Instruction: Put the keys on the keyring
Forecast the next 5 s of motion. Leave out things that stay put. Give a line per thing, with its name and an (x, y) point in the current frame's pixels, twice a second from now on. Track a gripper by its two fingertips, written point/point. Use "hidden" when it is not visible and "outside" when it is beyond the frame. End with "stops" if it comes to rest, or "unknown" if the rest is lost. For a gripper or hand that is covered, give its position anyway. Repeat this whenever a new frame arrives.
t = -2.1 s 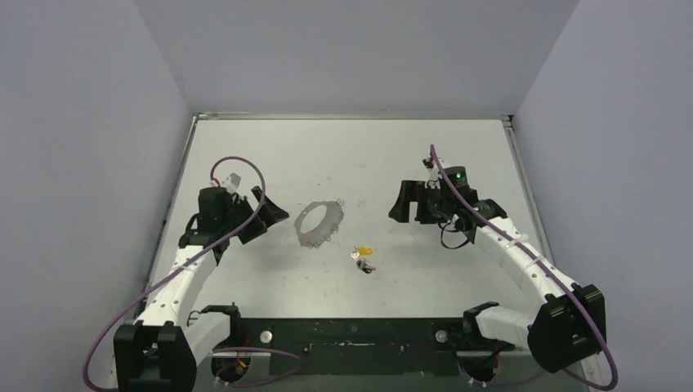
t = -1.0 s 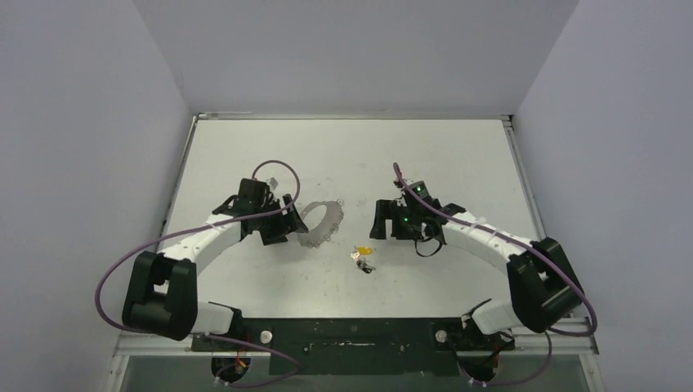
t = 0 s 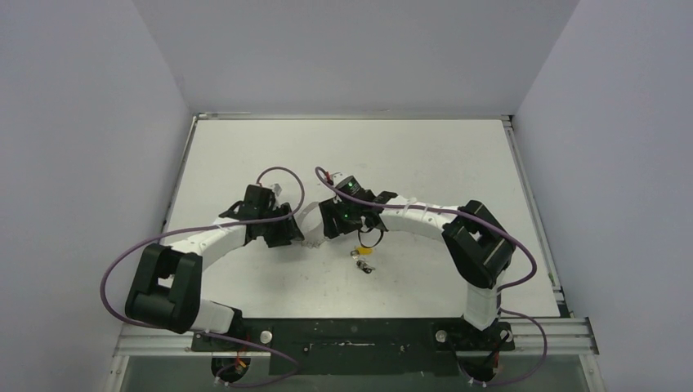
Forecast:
robot's left gripper: (293, 242)/(303, 238) (301, 243)/(301, 243) (304, 243)/(304, 243) (309, 244)/(309, 244) (308, 245)/(308, 245) (298, 235)/(298, 235) (289, 231)/(304, 226) (297, 238)/(307, 235) (298, 229)/(303, 228) (300, 231)/(302, 231) (302, 235)/(302, 235)
robot's right gripper: (326, 233)/(340, 228) (331, 235)/(345, 230) (345, 211)/(361, 208) (338, 203)/(350, 200) (340, 201)/(340, 201) (356, 215)/(356, 215) (357, 216)/(370, 215) (358, 218)/(366, 217) (361, 219)/(368, 218) (362, 217)/(370, 216) (357, 216)/(370, 213)

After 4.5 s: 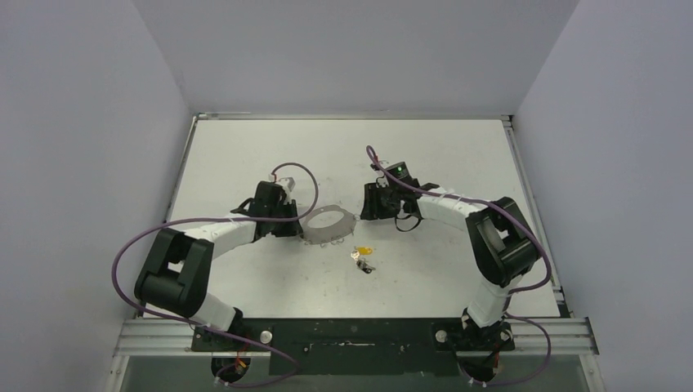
metal ring plate with keyrings: (328, 224) (328, 224) (328, 223) (328, 223) (328, 222) (328, 222) (328, 222) (327, 220) (326, 215) (324, 210) (323, 219)
robot's left gripper: (300, 231)/(302, 231) (302, 235)/(302, 235) (302, 229)/(302, 229) (295, 224)/(307, 224) (291, 225)/(304, 226) (301, 223)/(307, 224) (302, 225)/(305, 226) (301, 227)/(304, 228) (303, 227)/(303, 227) (309, 199)/(309, 199) (320, 206)/(320, 206)
robot's right gripper: (362, 217)/(370, 216) (357, 216)/(370, 213) (353, 221)/(366, 215) (354, 220)/(367, 215) (350, 219)/(363, 213) (350, 220)/(363, 215) (350, 221)/(363, 215) (351, 221)/(365, 215) (351, 214)/(364, 208) (344, 211)/(357, 197) (336, 212)/(343, 193)

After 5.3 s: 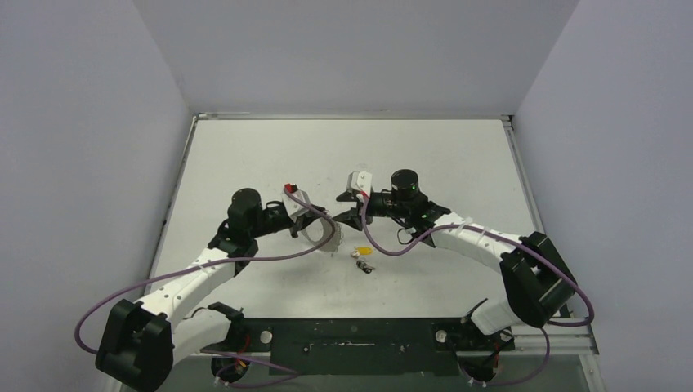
metal ring plate with keyrings: (323, 232) (326, 230) (326, 230) (325, 230) (325, 231) (326, 228) (331, 230) (336, 235) (335, 234) (333, 240) (318, 265)
robot's left gripper: (327, 211)/(327, 211) (329, 213)/(329, 213) (329, 214)/(329, 214) (329, 214)/(329, 214) (329, 213)/(329, 213) (325, 211)/(329, 220) (317, 217)/(322, 226) (327, 219)/(329, 224) (334, 221)/(334, 221) stops
robot's right gripper: (332, 217)/(335, 202) (328, 216)/(328, 210) (327, 218)/(327, 216) (327, 220)/(327, 213) (326, 218)/(326, 218) (329, 215)/(329, 215) (335, 220)/(335, 220) (335, 224)/(335, 224) (335, 226)/(335, 226) (338, 228)/(338, 216) (337, 228)/(339, 211)

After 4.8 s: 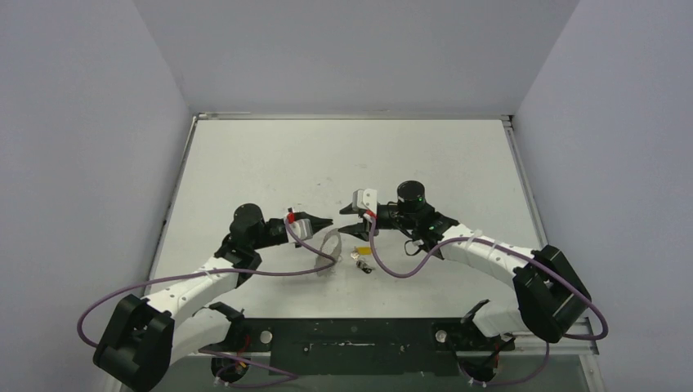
metal ring plate with keyrings: (328, 252) (297, 290) (296, 288) (296, 288) (296, 289) (296, 290) (295, 291) (295, 291) (295, 291) (303, 283) (309, 247)
robot's left gripper: (334, 222)/(334, 222) (316, 208)/(325, 220) (289, 241)/(299, 238) (300, 269)/(310, 266) (318, 259)/(327, 262) (301, 239)/(312, 243) (285, 238)/(296, 243) (287, 241)/(298, 246) (286, 240)/(297, 246) (286, 239)/(296, 244) (309, 241)/(316, 249)
robot's right gripper: (337, 229)/(339, 215) (336, 220)/(348, 196) (327, 240)/(342, 222) (333, 275)/(344, 252) (353, 245)/(369, 231) (335, 274)/(337, 246) (334, 279)/(328, 260) (328, 275)/(324, 265) (323, 274)/(322, 272) (328, 265)/(328, 265) (325, 233)/(325, 233)

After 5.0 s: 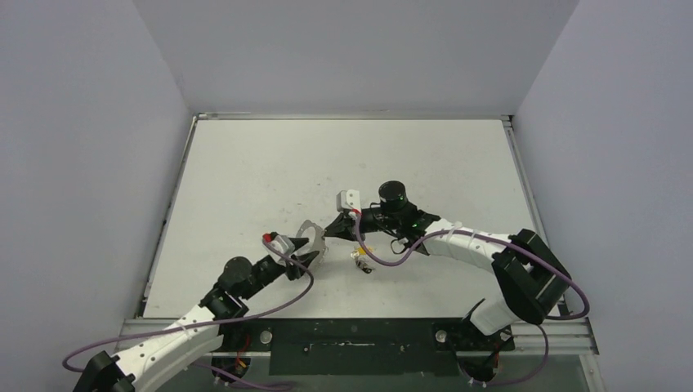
metal ring plate with keyrings: (310, 245) (314, 247) (318, 247) (321, 240) (323, 236) (326, 247) (328, 253) stops
robot's left gripper: (311, 241)/(318, 250) (316, 234)/(323, 245) (318, 238)/(322, 245) (324, 241)/(326, 245) (328, 241)/(328, 242) (326, 230)/(326, 230) (313, 219)/(324, 232) (284, 224)/(311, 231) (280, 218)/(304, 213) (270, 222)/(292, 213) (268, 224)/(290, 214)
robot's right gripper: (324, 233)/(324, 233) (323, 239)/(323, 238) (323, 242)/(323, 242) (325, 243)/(325, 243) (327, 242)/(327, 242) (329, 249)/(328, 244) (337, 251)/(339, 223) (351, 204)/(371, 189) (353, 202)/(377, 196) (328, 222)/(338, 222) (324, 222)/(327, 222)

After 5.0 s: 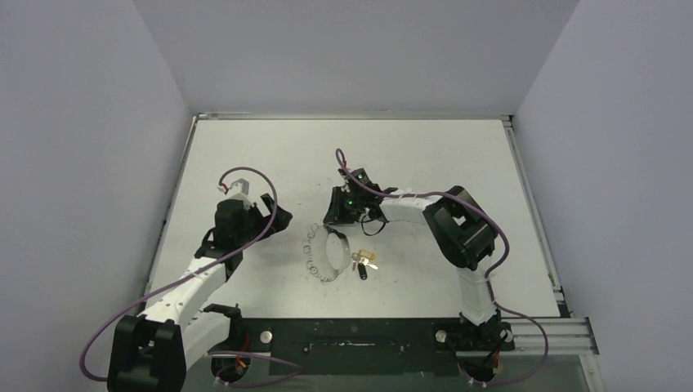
metal ring plate with keyrings: (328, 253) (329, 254) (328, 229) (316, 220) (317, 216) (324, 221) (322, 219) (325, 222) (332, 227) (337, 230) (331, 230)
robot's left gripper: (268, 224)/(290, 215) (267, 221)/(288, 213) (261, 204)/(281, 205) (280, 200)/(297, 206) (307, 206)/(321, 220) (318, 215)/(326, 228) (327, 216)/(332, 225) (334, 221)/(335, 224) (334, 221)/(334, 221) (330, 214)/(330, 214) (328, 219)/(328, 219)
robot's right gripper: (324, 222)/(327, 222) (327, 221)/(327, 221) (321, 199)/(321, 199) (314, 200)/(314, 200) (338, 225)/(338, 225) (333, 223)/(333, 223) (332, 223)/(332, 223) (332, 222)/(332, 222) (332, 224)/(334, 218) (337, 223)/(341, 209) (337, 226)/(338, 214)

